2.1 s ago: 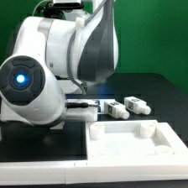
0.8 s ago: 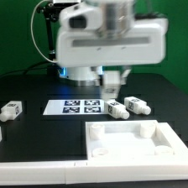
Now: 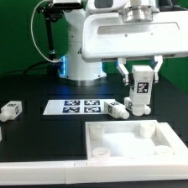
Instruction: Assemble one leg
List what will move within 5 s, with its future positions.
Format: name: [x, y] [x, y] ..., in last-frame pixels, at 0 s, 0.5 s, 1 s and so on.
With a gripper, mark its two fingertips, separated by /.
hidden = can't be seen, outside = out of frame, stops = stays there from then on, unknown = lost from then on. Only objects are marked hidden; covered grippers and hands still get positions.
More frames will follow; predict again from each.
white table leg with tags: [141, 90] [161, 114] [171, 126] [170, 126] [168, 128] [166, 131] [166, 131] [167, 132] [168, 132] [166, 131] [165, 131]
gripper: [133, 84]/[149, 83] [152, 107]/[168, 106] [164, 121]/[180, 120] [163, 119]/[179, 118] [159, 122]/[175, 121] [157, 128]/[173, 126] [155, 129]/[175, 127] [148, 123]/[184, 119] [151, 125]/[186, 121] [158, 124]/[175, 123] [157, 123]/[173, 125]

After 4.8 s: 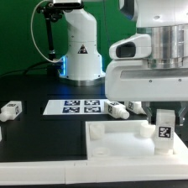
gripper: [157, 124]/[174, 124] [162, 121]/[173, 127] [153, 124]/[183, 131] [146, 129]/[185, 130] [154, 129]/[184, 127] [159, 129]/[176, 129] [161, 128]/[171, 133] [156, 127]/[179, 136] [155, 128]/outside [147, 129]/[185, 125] [157, 128]/[174, 127]

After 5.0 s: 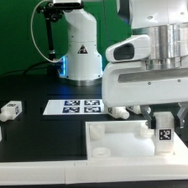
gripper: [157, 128]/[174, 127] [158, 125]/[171, 129] [158, 124]/[165, 131] [149, 127]/[185, 133] [148, 131]/[185, 129] [158, 130]/[175, 130] [157, 128]/[171, 133] [163, 127]/[168, 133] [161, 126]/outside [153, 130]/outside [161, 133]/[184, 133]

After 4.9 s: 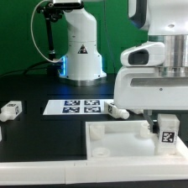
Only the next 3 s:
gripper: [158, 133]/outside [161, 132]/[177, 135] [163, 131]/[170, 137] [167, 130]/[170, 138] [166, 123]/[174, 137] [170, 96]/[182, 108] [170, 97]/[182, 108]

